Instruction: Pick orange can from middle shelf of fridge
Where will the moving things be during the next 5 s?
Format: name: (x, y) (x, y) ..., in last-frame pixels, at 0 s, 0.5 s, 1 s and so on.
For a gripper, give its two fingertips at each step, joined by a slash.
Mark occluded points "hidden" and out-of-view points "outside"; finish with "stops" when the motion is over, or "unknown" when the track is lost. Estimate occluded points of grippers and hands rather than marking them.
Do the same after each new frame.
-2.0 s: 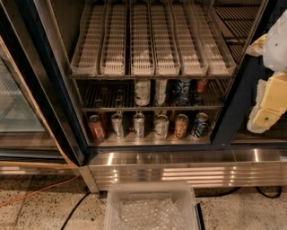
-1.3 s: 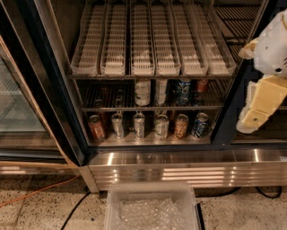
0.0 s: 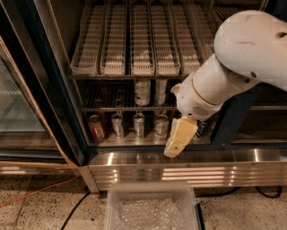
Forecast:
robot gripper with yellow fingers: (168, 155)/(171, 90) (162, 156)/(168, 94) (146, 157)/(156, 101) (134, 155)/(146, 105) (128, 157)/(142, 111) (119, 160)/(136, 112) (111, 163)/(130, 114) (100, 155)/(125, 108) (95, 146)/(126, 106) (92, 144)/(124, 104) (83, 137)/(116, 97)

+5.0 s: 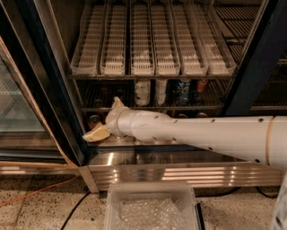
robot gripper with yellow fingers: (83, 137)/(116, 97) (79, 126)/(114, 89) (76, 118)/(113, 84) (75, 115)/(113, 83) (74, 114)/(113, 83) (75, 107)/(116, 81) (74, 100)/(118, 78) (72, 95)/(114, 75) (71, 89)/(110, 72) (71, 89)/(110, 72) (71, 88)/(108, 71)

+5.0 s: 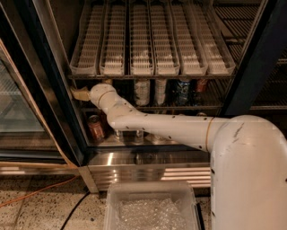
robot gripper with yellow fingers: (71, 88)/(108, 71) (72, 86)/(105, 71) (73, 84)/(102, 71) (75, 84)/(106, 71) (81, 85)/(115, 73) (78, 83)/(111, 71) (77, 80)/(109, 69) (77, 78)/(107, 67) (77, 78)/(107, 66) (78, 77)/(108, 66) (79, 76)/(108, 65)

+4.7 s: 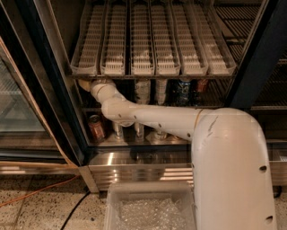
robot gripper with yellow fingers: (78, 77)/(108, 66) (79, 75)/(108, 64) (80, 73)/(108, 63) (81, 71)/(109, 61) (82, 70)/(109, 60) (83, 68)/(110, 58) (84, 66)/(111, 57) (85, 66)/(112, 57) (85, 64)/(111, 55) (84, 62)/(110, 54) (86, 60)/(108, 53)

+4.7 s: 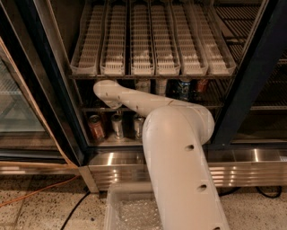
robot gripper with yellow fingers: (84, 62)/(110, 53) (87, 60)/(108, 53) (90, 58)/(105, 54) (91, 57)/(104, 54) (91, 58)/(103, 55) (89, 60)/(103, 57) (89, 63)/(102, 60) (89, 66)/(103, 63) (89, 68)/(103, 65) (87, 71)/(102, 67) (87, 73)/(103, 70)

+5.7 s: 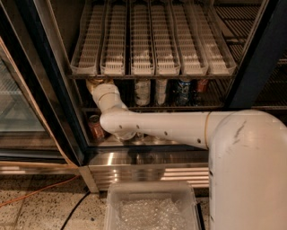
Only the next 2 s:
orange can: (99, 80) (100, 83) (100, 86) (100, 93) (101, 106)
robot gripper with yellow fingers: (88, 78)/(106, 75) (89, 81)/(107, 78) (88, 83)/(108, 80) (87, 89)/(108, 85) (87, 103)/(109, 97)

